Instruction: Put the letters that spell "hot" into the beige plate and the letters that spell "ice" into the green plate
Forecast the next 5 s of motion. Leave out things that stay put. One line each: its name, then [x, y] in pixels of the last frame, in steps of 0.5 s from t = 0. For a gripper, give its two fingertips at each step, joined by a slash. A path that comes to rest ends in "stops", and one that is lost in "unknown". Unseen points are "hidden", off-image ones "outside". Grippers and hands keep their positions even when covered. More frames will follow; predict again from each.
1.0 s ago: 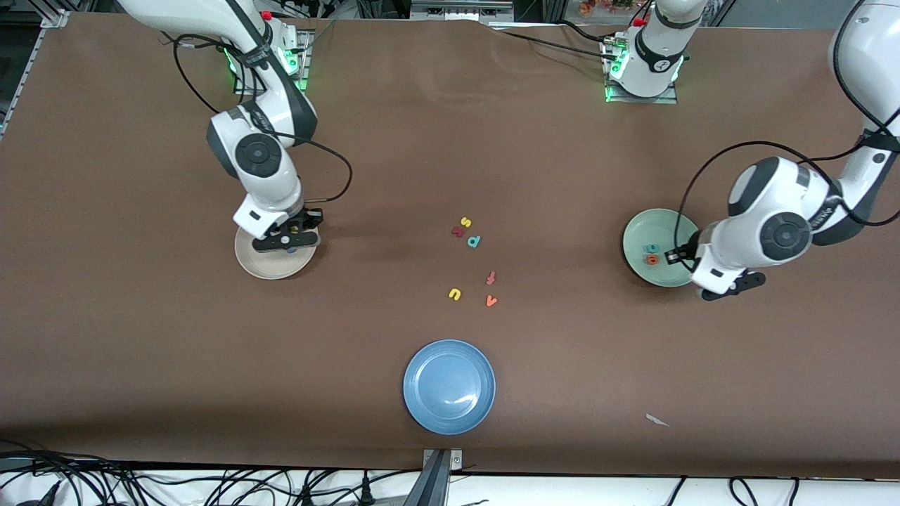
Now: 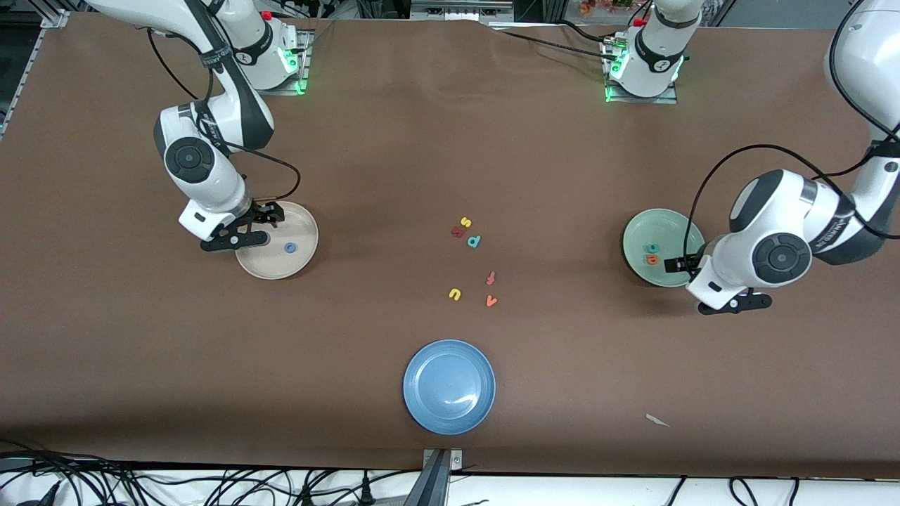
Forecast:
robot's left gripper: [676, 263]/[718, 257] [732, 254]/[783, 256] [733, 257]/[786, 259] [731, 261]/[782, 259] [704, 258]/[759, 260] [714, 246]/[768, 246] [711, 243]/[765, 246] [707, 229]/[760, 233] [703, 223]/[756, 226] [704, 223]/[757, 226] [718, 224]/[770, 228]
robot's right gripper: [234, 230]/[273, 225] [225, 223]/[266, 220] [179, 207]/[227, 207] [111, 182]/[164, 187] [114, 173]/[166, 177] [119, 168]/[171, 172] [116, 168]/[168, 172] [117, 168]/[169, 172] stops

